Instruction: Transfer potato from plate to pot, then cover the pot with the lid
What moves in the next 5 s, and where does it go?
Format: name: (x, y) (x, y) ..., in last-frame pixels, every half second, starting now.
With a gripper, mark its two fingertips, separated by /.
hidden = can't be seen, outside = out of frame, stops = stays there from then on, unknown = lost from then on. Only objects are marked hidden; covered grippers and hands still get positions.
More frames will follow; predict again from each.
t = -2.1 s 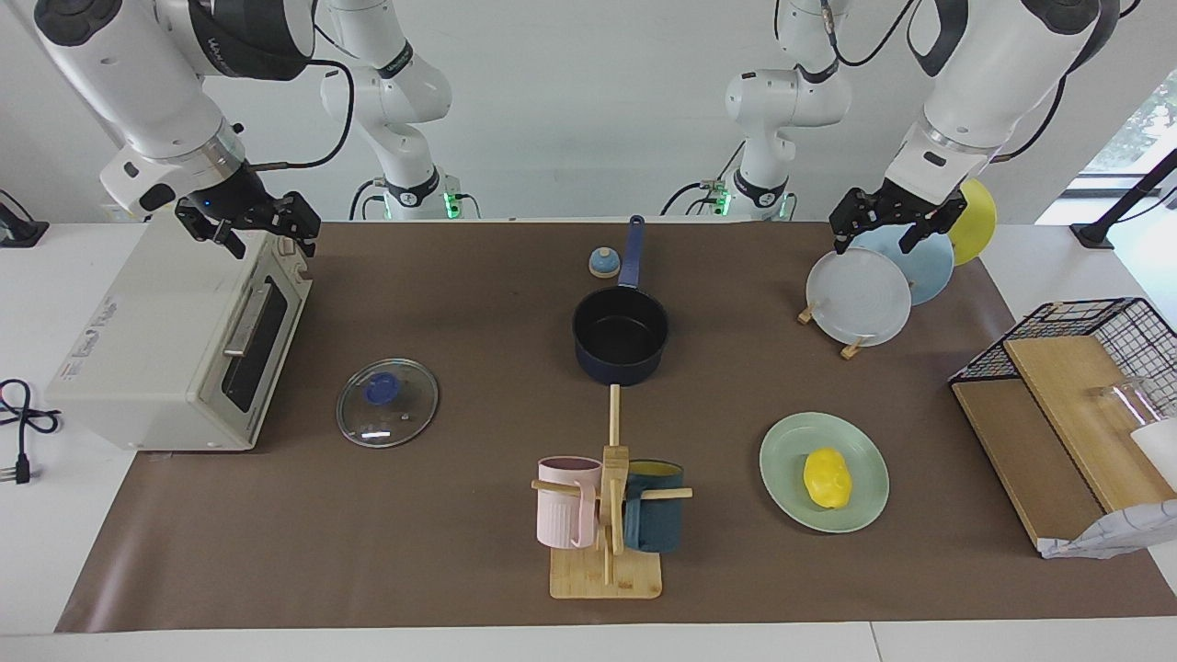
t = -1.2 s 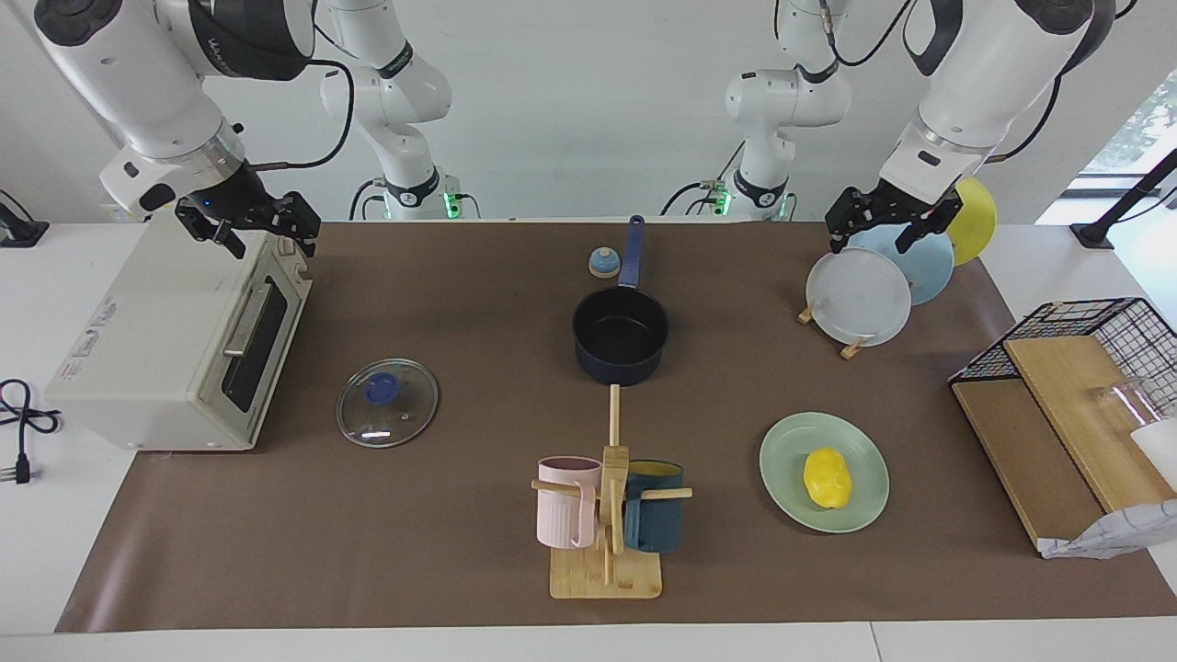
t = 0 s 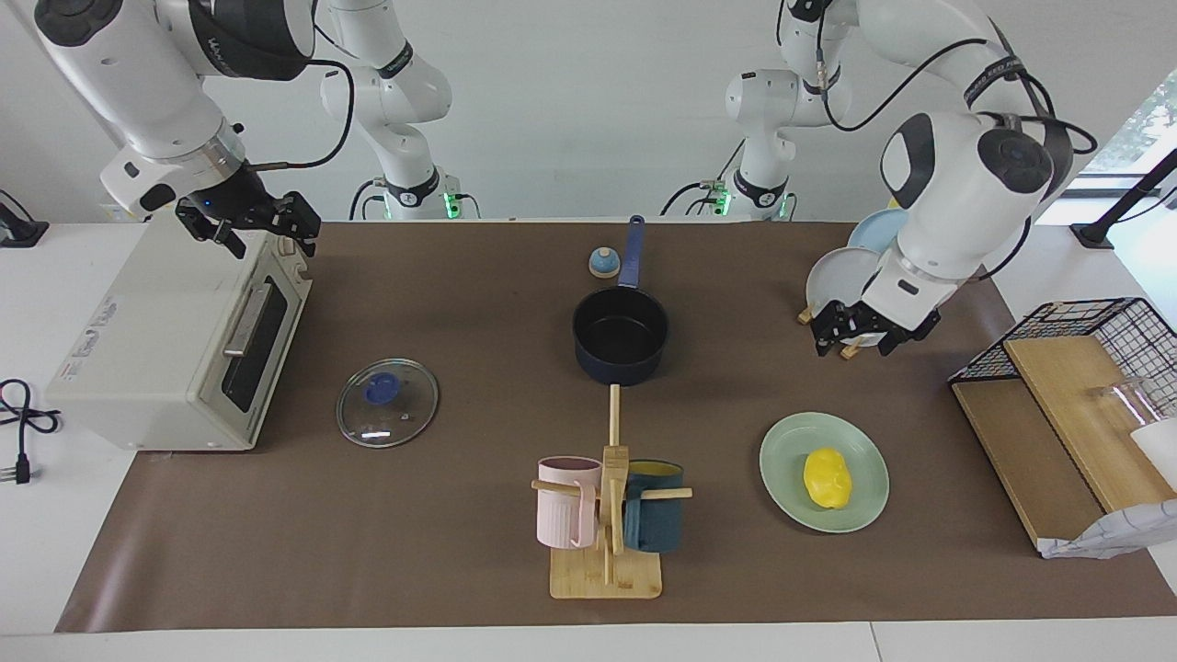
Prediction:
yellow potato: (828, 478) (828, 478) (828, 478) (828, 479) (828, 480) (828, 481) (831, 468) (804, 399) (702, 301) (641, 290) (628, 309)
robot's left gripper: (825, 351)/(883, 349) (813, 429)/(868, 426) (813, 463)/(868, 460) (807, 476)/(862, 474) (801, 480)/(856, 480) (803, 480)/(857, 480) (810, 483)/(849, 483) (795, 387)/(834, 381) (674, 295)/(711, 289) (607, 295)/(641, 291) (604, 316)/(637, 311)
robot's right gripper: (244, 254)/(309, 253) (260, 269)/(325, 265) (316, 335)/(377, 327) (345, 381)/(400, 366) (353, 399)/(405, 381) (360, 406)/(411, 389) (362, 405)/(412, 389) (364, 405)/(409, 390) (371, 403)/(402, 393) (373, 402)/(400, 393) (385, 395)/(409, 386)

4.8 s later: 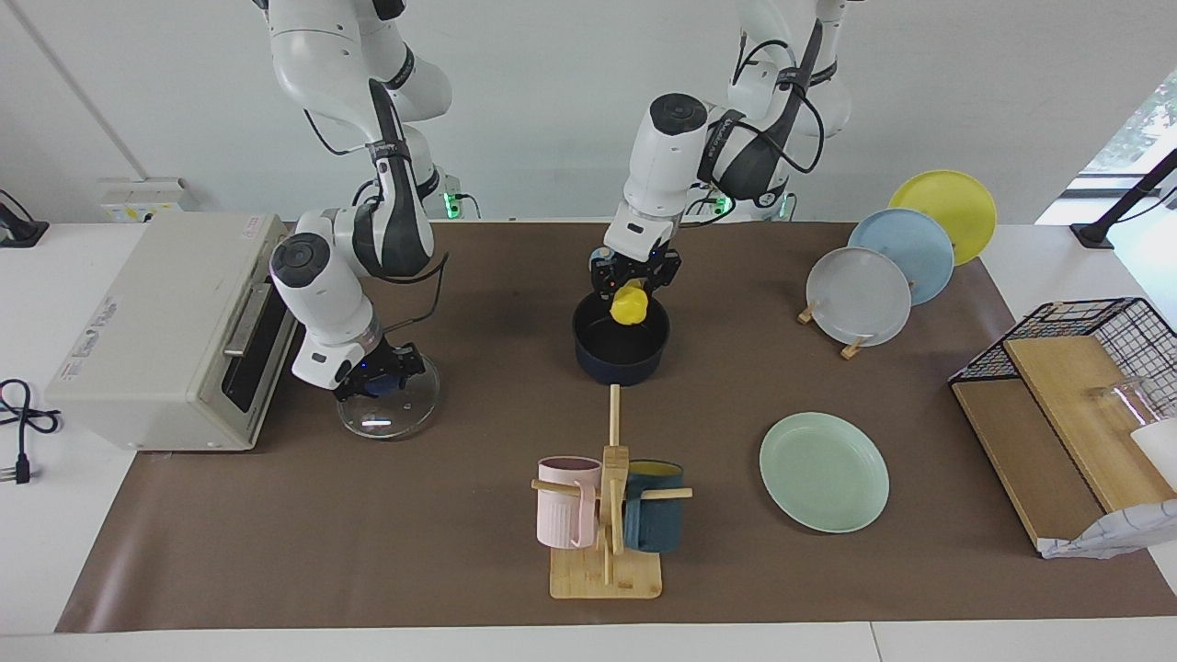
yellow potato: (629, 303) (625, 321) (622, 330) (622, 334) stops
glass lid with blue knob: (388, 393) (424, 382) (447, 376) (468, 369) (479, 366) (508, 354) (542, 341) (586, 329) (613, 334) stops
robot's left gripper: (608, 308)/(641, 303) (605, 324)/(637, 319) (601, 333)/(632, 328) (601, 340)/(632, 336) (601, 340)/(637, 336) (614, 338)/(661, 333) (741, 326)/(797, 323) (832, 307)/(892, 306) (833, 266)/(894, 265) (824, 258)/(884, 257) (822, 258)/(883, 258)
robot's right gripper: (377, 398)/(403, 389) (416, 385)/(440, 377) (437, 380)/(461, 372) (457, 374)/(481, 368) (468, 371)/(492, 365) (468, 371)/(492, 365) (488, 362)/(513, 358) (585, 326)/(610, 325) (603, 336)/(628, 337) stops

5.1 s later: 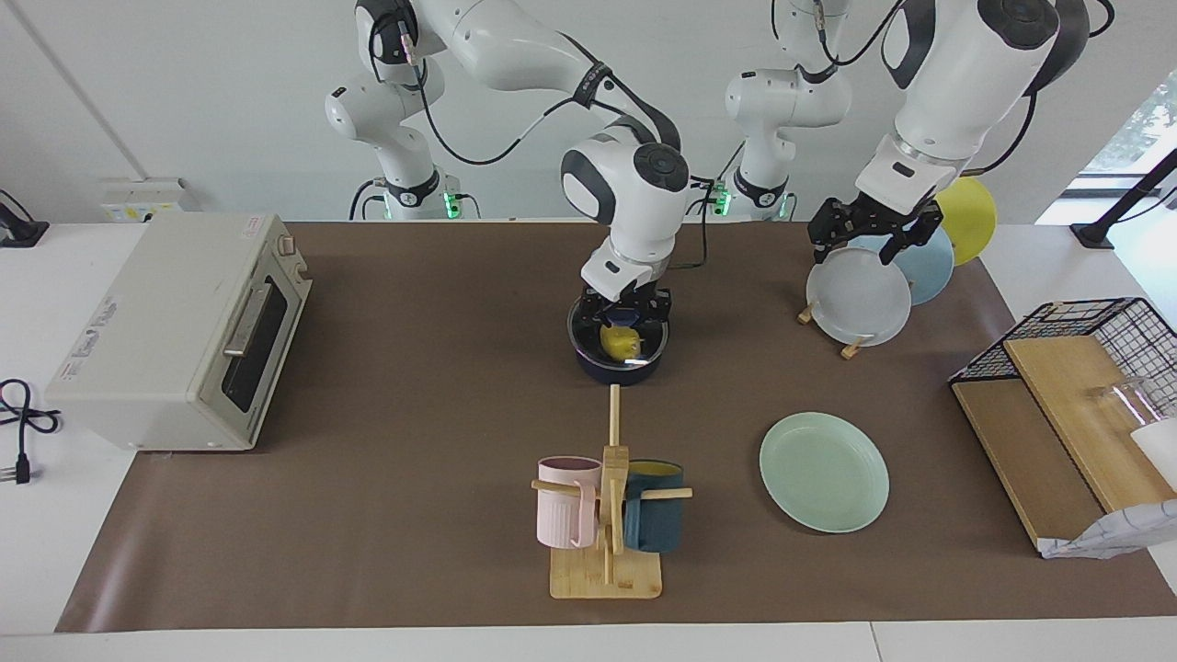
robot's left gripper: (823, 259)/(884, 259) (832, 260)/(893, 261) (841, 261)/(903, 262) (841, 261)/(903, 262) (857, 261)/(919, 262) stops
robot's right gripper: (607, 331)/(630, 332) (614, 327)/(637, 329) (612, 326)/(635, 327) (610, 326)/(633, 327) (608, 325)/(631, 327) (609, 325)/(632, 327) (611, 327)/(635, 329) (604, 325)/(646, 328) (600, 324)/(649, 327) (596, 327)/(648, 331) (522, 329)/(581, 329)

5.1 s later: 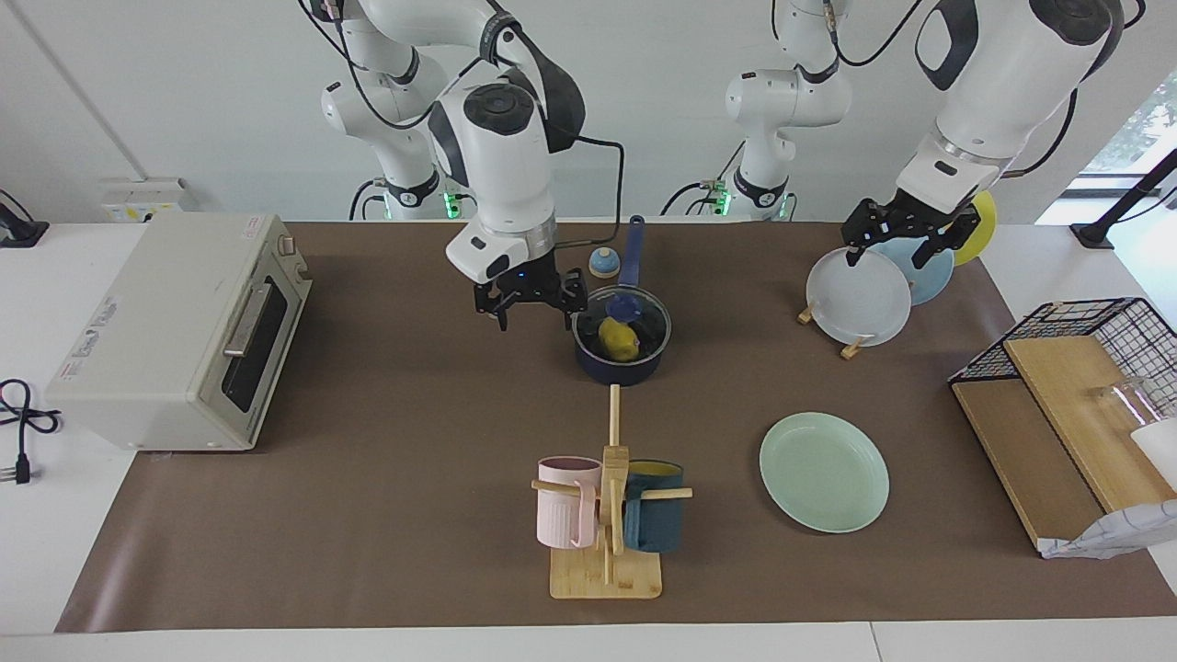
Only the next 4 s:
robot's right gripper: (505, 328)/(564, 328) (373, 294)/(436, 292) (276, 263)/(343, 261) (262, 264)/(329, 265) (254, 259)/(320, 260) (263, 253)/(328, 254) (257, 246)/(323, 247) (244, 245)/(309, 247) (247, 245)/(312, 247)

